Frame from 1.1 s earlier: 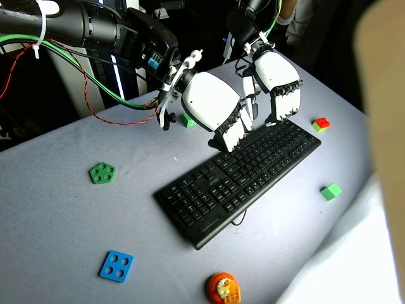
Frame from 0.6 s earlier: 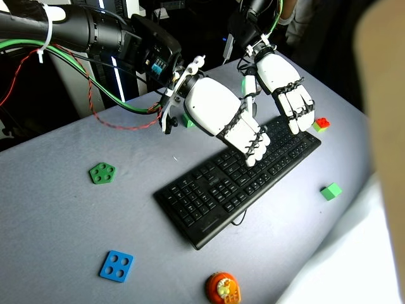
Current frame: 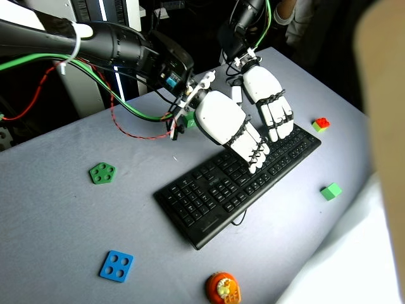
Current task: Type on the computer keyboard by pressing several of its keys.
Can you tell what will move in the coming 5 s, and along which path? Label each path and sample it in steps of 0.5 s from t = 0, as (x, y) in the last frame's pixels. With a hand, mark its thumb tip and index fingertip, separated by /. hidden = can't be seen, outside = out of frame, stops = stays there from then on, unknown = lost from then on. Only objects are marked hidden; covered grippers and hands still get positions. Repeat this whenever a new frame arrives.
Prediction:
left white robot hand: (242, 131)/(267, 153) (244, 139)/(268, 163) (246, 136)/(265, 161) (247, 136)/(263, 160) (246, 136)/(258, 159) (245, 134)/(257, 158) (243, 131)/(257, 154) (242, 127)/(256, 148) (241, 124)/(255, 142) (240, 127)/(253, 145) (237, 134)/(250, 154)
right white robot hand: (239, 120)/(274, 141) (239, 125)/(271, 146) (240, 126)/(268, 147) (241, 126)/(267, 146) (242, 126)/(266, 146) (244, 125)/(270, 146) (247, 125)/(275, 146) (249, 127)/(279, 147) (251, 129)/(283, 149) (249, 130)/(284, 149) (247, 131)/(286, 148)

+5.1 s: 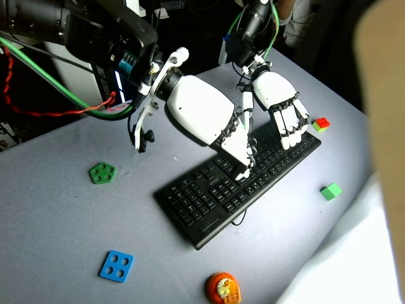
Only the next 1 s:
left white robot hand: (237, 135)/(249, 156) (232, 138)/(238, 157) (227, 142)/(227, 159)
right white robot hand: (246, 131)/(286, 148) (243, 122)/(276, 136) (240, 112)/(266, 123)

